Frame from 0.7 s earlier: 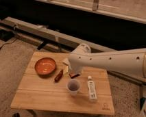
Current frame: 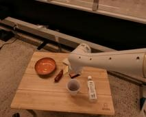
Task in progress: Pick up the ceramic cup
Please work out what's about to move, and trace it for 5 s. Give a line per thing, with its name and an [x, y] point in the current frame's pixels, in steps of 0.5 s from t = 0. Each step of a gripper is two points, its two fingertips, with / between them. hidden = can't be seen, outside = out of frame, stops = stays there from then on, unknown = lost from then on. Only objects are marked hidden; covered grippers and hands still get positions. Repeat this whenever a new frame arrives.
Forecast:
translucent white cup: [73, 87] [73, 87] [73, 87] [73, 87] [73, 87] [73, 87] [73, 87] [73, 87] [73, 87] [73, 85] [73, 81]
robot's right gripper: [65, 74]/[81, 75] [65, 74]/[81, 75] [65, 74]/[81, 75] [65, 74]/[81, 75] [67, 74]/[83, 74] [73, 77]/[90, 78] [75, 81]/[93, 82] [76, 86]/[93, 86] [77, 88]/[93, 90] [78, 88]/[87, 89] [81, 85]/[82, 85]

